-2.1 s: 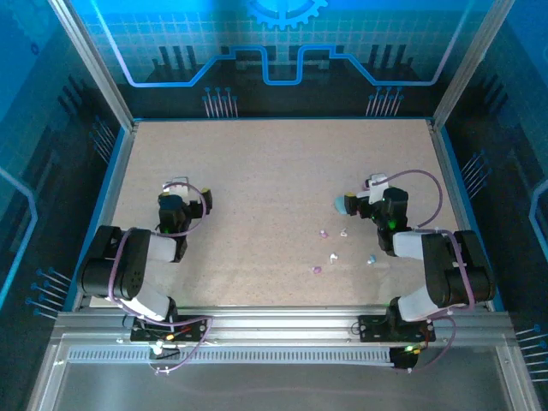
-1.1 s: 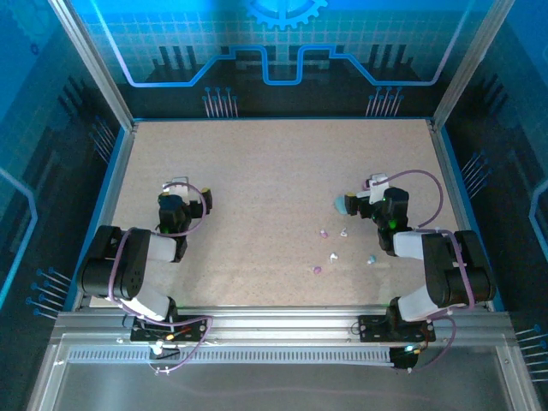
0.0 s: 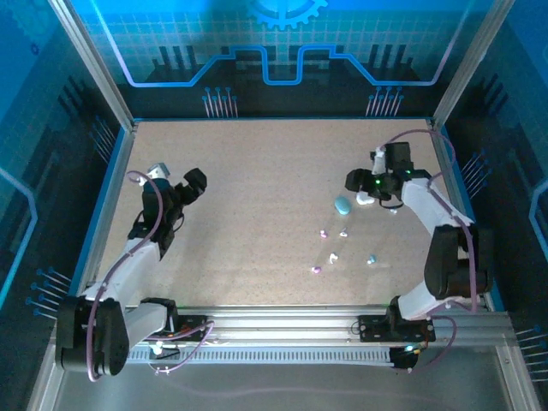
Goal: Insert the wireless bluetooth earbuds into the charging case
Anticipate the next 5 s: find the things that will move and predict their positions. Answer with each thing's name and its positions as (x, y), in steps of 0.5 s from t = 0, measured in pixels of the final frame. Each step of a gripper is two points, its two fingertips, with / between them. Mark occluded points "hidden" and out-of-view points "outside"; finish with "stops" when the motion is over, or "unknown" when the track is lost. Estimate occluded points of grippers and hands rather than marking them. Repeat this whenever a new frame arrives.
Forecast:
teal charging case: (342, 205) (342, 205) (342, 206) (341, 206) hidden (302, 184) (298, 181) (296, 176) (291, 164) stops
robot's left gripper: (176, 188)/(197, 173) (215, 182)/(237, 172) (219, 182)/(242, 174) (220, 181)/(244, 174) (230, 181)/(249, 173) (277, 168)/(291, 166) (289, 175)/(298, 176) (289, 172)/(293, 172) (284, 159)/(286, 156) stops
robot's right gripper: (349, 183)/(368, 189) (331, 199)/(351, 200) (330, 210)/(347, 208) (333, 208)/(345, 206) (322, 200)/(333, 197) (296, 191)/(303, 182) (292, 189)/(299, 178) (294, 187)/(309, 165) (300, 183)/(313, 164) (293, 171)/(301, 155) (291, 172)/(299, 155)

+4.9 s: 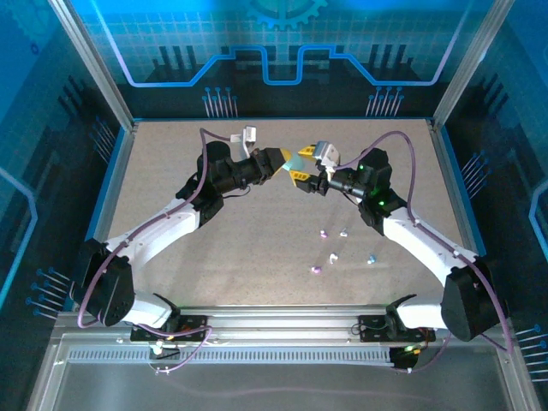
teal charging case: (292, 162) (291, 161) (295, 163) (292, 169) (291, 172) (291, 174) (292, 175) (291, 174) (292, 177) stops
robot's left gripper: (287, 158)/(289, 155) (287, 157)/(289, 155) (284, 159)/(293, 157) (285, 164)/(292, 179) (288, 170)/(292, 185) (288, 173)/(291, 183) (289, 174)/(291, 184) (288, 174)/(291, 184) (287, 175)/(290, 184) (287, 180)/(290, 189) (289, 183)/(292, 192)
robot's right gripper: (291, 171)/(299, 154) (293, 171)/(299, 158) (293, 171)/(297, 160) (297, 179)/(297, 170) (297, 183)/(296, 174) (296, 184)/(296, 174) (298, 184)/(299, 171) (298, 182)/(299, 170) (298, 181)/(300, 168) (298, 174)/(302, 162) (296, 174)/(297, 169)

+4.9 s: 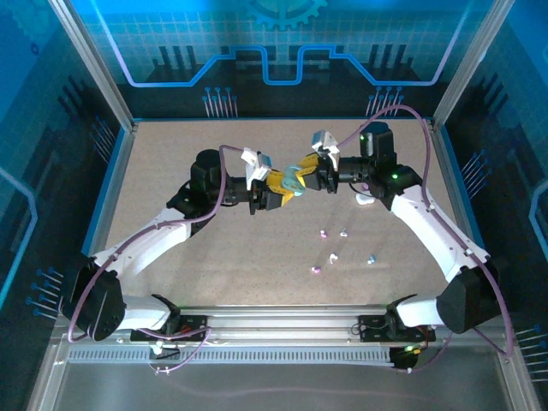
robot's right gripper: (296, 174)/(297, 168) (295, 175)/(296, 171) (296, 174)/(296, 170) (295, 177)/(295, 173) (295, 178)/(296, 173) (295, 177)/(296, 173) (295, 178)/(297, 171) (293, 174)/(298, 161) (318, 148)/(335, 137) (376, 217)/(388, 227) (371, 248)/(382, 259)

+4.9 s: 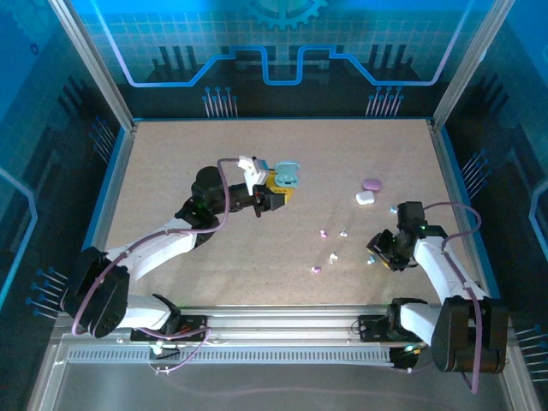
teal earbud: (372, 259) (372, 259) (372, 259) (368, 259) (362, 257) (360, 256) (360, 256) (360, 255) (360, 255) (360, 255) (342, 227)
robot's right gripper: (371, 249)/(382, 260) (369, 251)/(379, 259) (367, 255)/(376, 262) (362, 253)/(370, 259) (359, 250)/(368, 257) (361, 248)/(369, 253) (358, 248)/(365, 252) (355, 248)/(363, 251) (357, 250)/(363, 252) (357, 250)/(363, 252) (352, 238)/(357, 240)

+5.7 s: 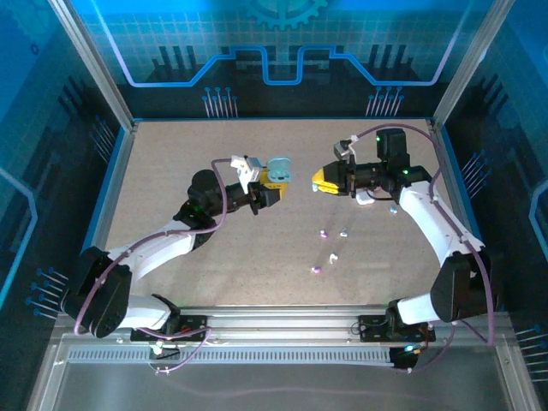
teal charging case: (278, 170) (280, 172) (283, 174) (285, 175) (287, 177) stops
teal earbud: (315, 187) (309, 184) (304, 182) (300, 183) (297, 182) (296, 182) stops
robot's left gripper: (280, 175)/(285, 183) (281, 176)/(286, 186) (284, 178)/(289, 188) (286, 178)/(291, 188) (289, 181)/(293, 191) stops
robot's right gripper: (314, 180)/(314, 183) (306, 175)/(306, 180) (303, 174)/(304, 178) (298, 176)/(299, 177) (295, 175)/(297, 176) (294, 177)/(297, 177) stops

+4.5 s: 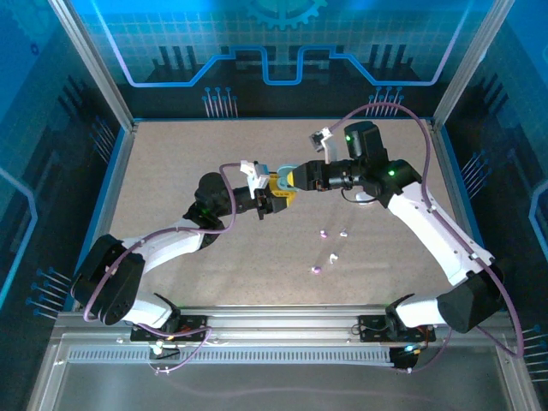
robot's right gripper: (289, 179)/(297, 178) (290, 178)/(300, 178) (305, 173)/(316, 172) (388, 185)/(397, 192) (391, 200)/(401, 203) (388, 206)/(398, 208) (387, 206)/(397, 208) (387, 205)/(396, 207) (387, 206)/(394, 207) (385, 210)/(392, 210) (386, 210)/(390, 210)

